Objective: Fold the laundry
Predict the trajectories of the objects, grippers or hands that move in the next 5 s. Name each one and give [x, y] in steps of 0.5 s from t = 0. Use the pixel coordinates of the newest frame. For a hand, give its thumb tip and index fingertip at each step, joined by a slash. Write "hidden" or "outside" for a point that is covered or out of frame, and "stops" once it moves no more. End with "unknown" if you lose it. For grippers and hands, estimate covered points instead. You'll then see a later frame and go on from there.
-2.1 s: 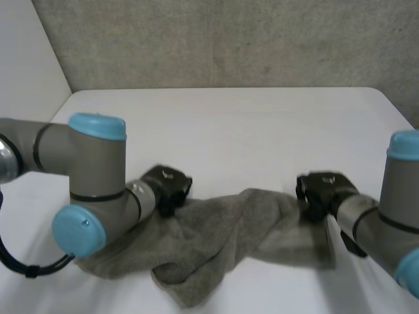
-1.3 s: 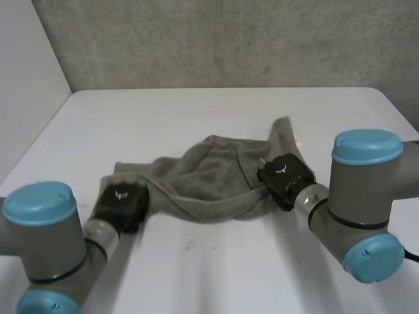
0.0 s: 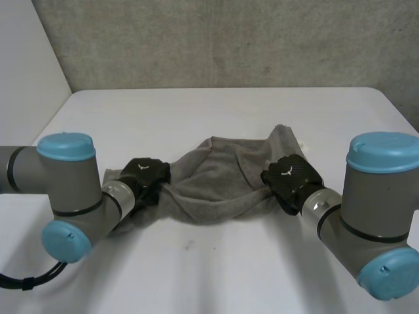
gray towel: [213, 183] [206, 43] [193, 152] [190, 174] [198, 167] [206, 167] [202, 162] [204, 47] [220, 168] [224, 170] [214, 161]
left robot hand: [155, 200]/[167, 183] outside [132, 210]/[145, 186] [104, 205]/[119, 174] [90, 175]/[104, 149] [83, 148]/[97, 130] [86, 154]/[98, 137] outside [97, 170]/[107, 151] [90, 147]/[101, 130] [91, 105]/[103, 91]
right robot hand: [283, 205]/[265, 180] outside [273, 199]/[255, 178] [283, 201]/[265, 178] [296, 178]/[278, 154] [304, 154]/[287, 132] [304, 128]/[286, 111] [316, 62]/[308, 43] [292, 213]/[277, 190] [297, 233]/[281, 195] [276, 239]/[263, 193]

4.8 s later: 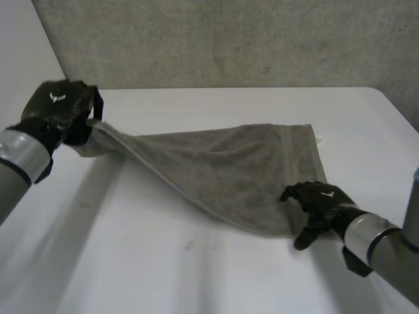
gray towel: [226, 171] [203, 151] [203, 156] [223, 186] [233, 163] [220, 80] [217, 100] [224, 195] [221, 188] [218, 182] [218, 182]
left robot hand: [86, 133]/[98, 118] [95, 82]/[105, 70] [83, 111]/[93, 100] [79, 184]/[93, 169] [90, 151]/[103, 136] [82, 74]/[93, 55] [73, 108]/[86, 88] [73, 198]/[90, 178] [84, 179]/[105, 142] [94, 160]/[120, 107] [118, 170]/[124, 106]
right robot hand: [299, 245]/[283, 198] [264, 226]/[255, 185] [321, 189]/[315, 169] [381, 175]/[370, 162] [378, 119]/[365, 102] [359, 64]/[348, 39] [362, 103]/[346, 78] [365, 186]/[343, 169] [355, 186]/[335, 153] [344, 186]/[326, 137] [344, 212]/[335, 194]

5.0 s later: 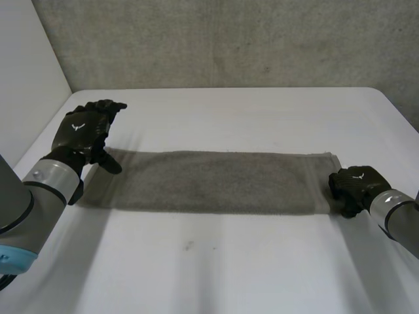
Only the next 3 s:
gray towel: [218, 182] [220, 188] [223, 195] [215, 198] [200, 198] [204, 200] [198, 204]
left robot hand: [118, 170]/[124, 106] [131, 175]/[142, 111] [143, 180]/[159, 116] [133, 180]/[147, 116] [106, 177]/[117, 113] [191, 201]/[201, 144] [174, 225]/[181, 171]
right robot hand: [344, 212]/[335, 194] [304, 212]/[288, 181] [265, 212]/[241, 168] [219, 216]/[192, 172] [169, 222]/[142, 188] [245, 211]/[227, 162] [228, 219]/[209, 171]

